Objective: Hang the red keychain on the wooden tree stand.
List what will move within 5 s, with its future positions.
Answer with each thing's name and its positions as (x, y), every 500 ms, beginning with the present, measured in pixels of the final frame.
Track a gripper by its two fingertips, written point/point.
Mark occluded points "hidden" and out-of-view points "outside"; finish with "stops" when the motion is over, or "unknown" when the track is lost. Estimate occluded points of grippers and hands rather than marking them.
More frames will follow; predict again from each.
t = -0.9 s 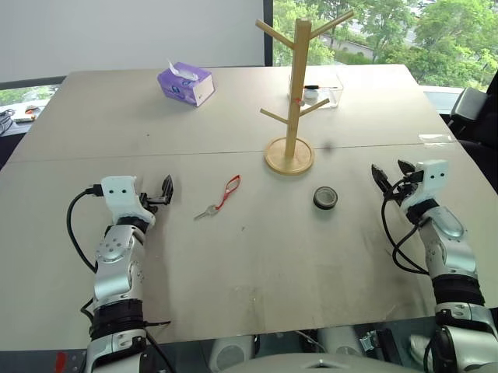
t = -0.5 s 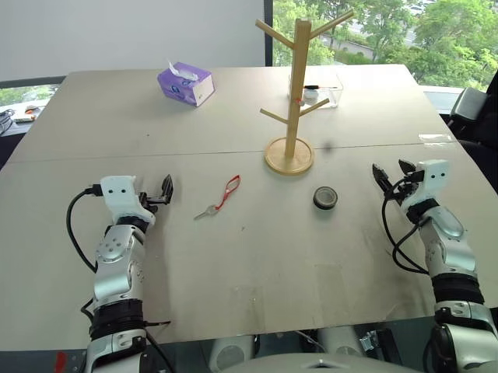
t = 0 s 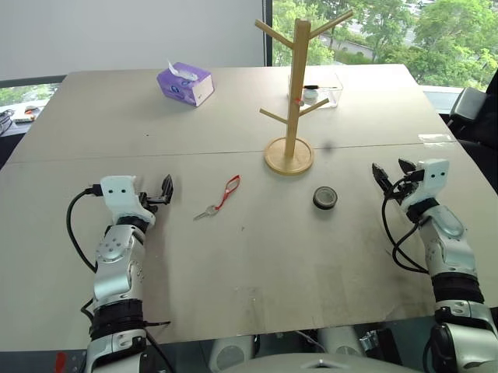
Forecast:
round black lid: (325, 198) (321, 197) (322, 197) (329, 191) (343, 173) (392, 153) (439, 167) (456, 173) stops
left gripper: (125, 178)/(170, 175) (229, 194)/(255, 224) (243, 220)/(265, 257) (249, 229)/(269, 269) (248, 226)/(269, 265) (247, 223)/(269, 260) (249, 219)/(270, 256) (237, 206)/(264, 234) (208, 183)/(248, 189) (210, 184)/(237, 186) (218, 192)/(229, 193)
right gripper: (373, 162)/(398, 159) (356, 176)/(377, 163) (326, 195)/(345, 178) (319, 195)/(337, 179) (334, 176)/(349, 167) (382, 155)/(397, 150) (421, 163)/(445, 158) (416, 179)/(439, 169) (364, 229)/(372, 198) (353, 240)/(358, 205) (353, 238)/(359, 203)

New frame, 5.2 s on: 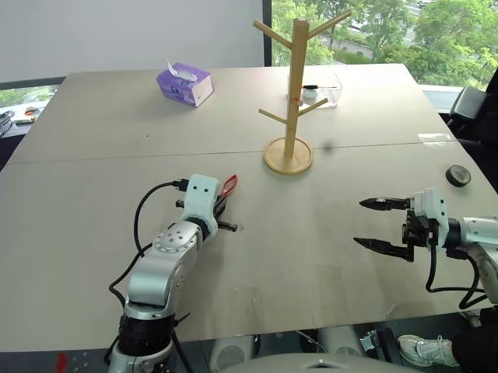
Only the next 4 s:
key with red loop keychain: (219, 198) (239, 164) (285, 109) (296, 131) (296, 120) (286, 117) (291, 120) (295, 123) (304, 124)
left gripper: (221, 195)/(226, 197) (238, 164)/(243, 166) (275, 112)/(280, 115) (287, 132)/(291, 136) (287, 120)/(291, 124) (278, 116)/(285, 121) (276, 112)/(291, 121) (273, 108)/(298, 122) (267, 103)/(307, 122)
right gripper: (353, 238)/(359, 203) (359, 203)/(367, 168) (372, 154)/(381, 114) (370, 153)/(380, 114) (370, 155)/(380, 116) (370, 155)/(380, 116) (370, 155)/(380, 116) stops

